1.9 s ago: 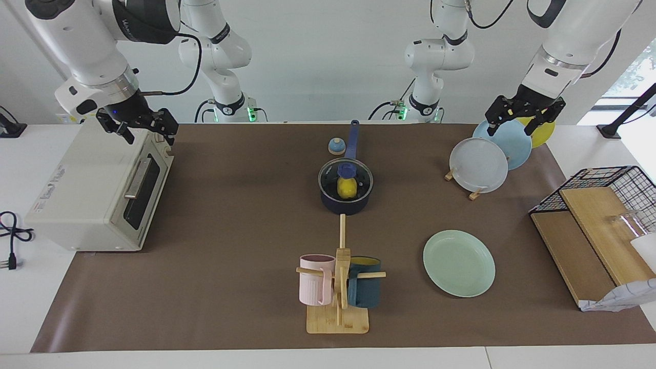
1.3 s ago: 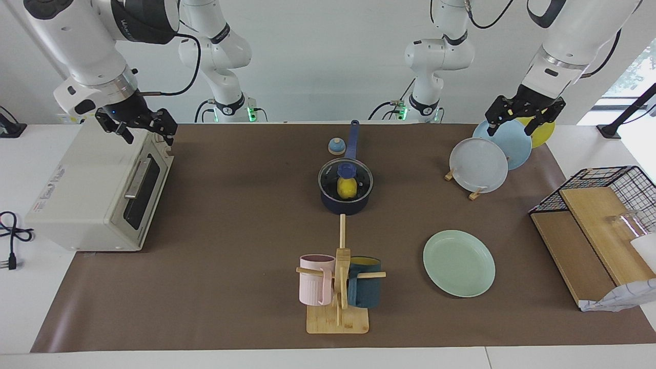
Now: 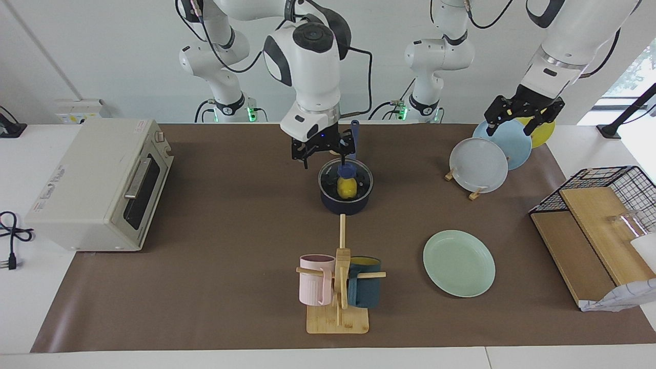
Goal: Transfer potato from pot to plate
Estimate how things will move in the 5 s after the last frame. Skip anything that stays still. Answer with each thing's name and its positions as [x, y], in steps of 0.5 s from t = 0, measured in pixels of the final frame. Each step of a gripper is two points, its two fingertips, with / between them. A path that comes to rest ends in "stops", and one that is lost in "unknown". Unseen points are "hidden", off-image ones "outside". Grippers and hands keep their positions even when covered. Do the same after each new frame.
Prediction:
glass lid with blue knob: [345, 179] [345, 179] [345, 179] [345, 179] [345, 179] [343, 179] [313, 199] [235, 222] [206, 225] [212, 224] [214, 223]
robot's left gripper: [492, 133]/[527, 132] [493, 133]/[527, 133] [494, 135]/[529, 134] [494, 135]/[529, 134] [493, 135]/[528, 134] [493, 135]/[528, 134] [484, 136]/[520, 137] [443, 143]/[477, 142] [382, 152]/[413, 151] [339, 178]/[368, 177] [336, 179]/[363, 180]
robot's right gripper: [308, 168]/[341, 164] [335, 169]/[365, 165] [333, 180]/[361, 176] [333, 173]/[360, 170] [337, 174]/[355, 171] [338, 174]/[356, 171] [296, 196]/[316, 192] [218, 218]/[238, 211] [195, 220]/[214, 213] [200, 217]/[220, 210] [190, 197]/[223, 189]

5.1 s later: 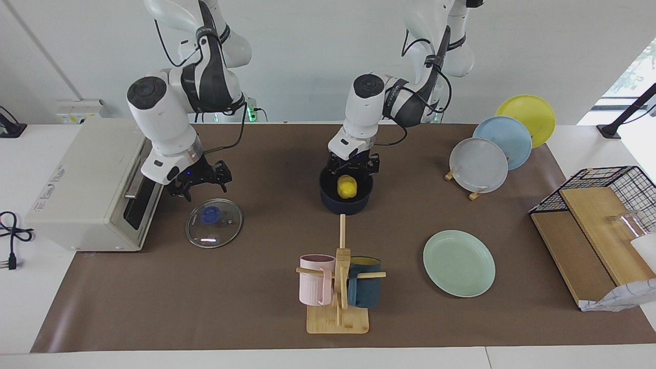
yellow potato: [347, 187] [347, 187] [347, 188] [347, 190] [350, 188] [396, 187] [451, 211] [466, 248] [460, 256] stops
robot's left gripper: [336, 180]/[363, 182] [333, 185]/[359, 186] [333, 187]/[359, 189] [338, 192]/[356, 193] [339, 189]/[358, 190] [382, 178]/[403, 177] [457, 210]/[479, 210] [451, 253]/[470, 254] [450, 256]/[470, 257] [459, 245]/[490, 247] [496, 170]/[530, 169]
robot's right gripper: [186, 186]/[221, 179] [162, 155]/[199, 151] [156, 155]/[192, 152] [152, 156]/[188, 154] [143, 155]/[181, 154] [141, 154]/[179, 153] [133, 153]/[171, 153] stops

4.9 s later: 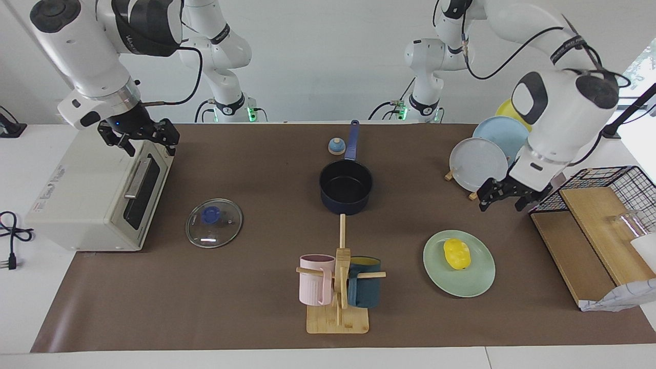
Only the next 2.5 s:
robot's left gripper: [492, 189]/[526, 188] [498, 121]/[532, 121] [490, 121]/[523, 120] [497, 125]/[531, 124] stops

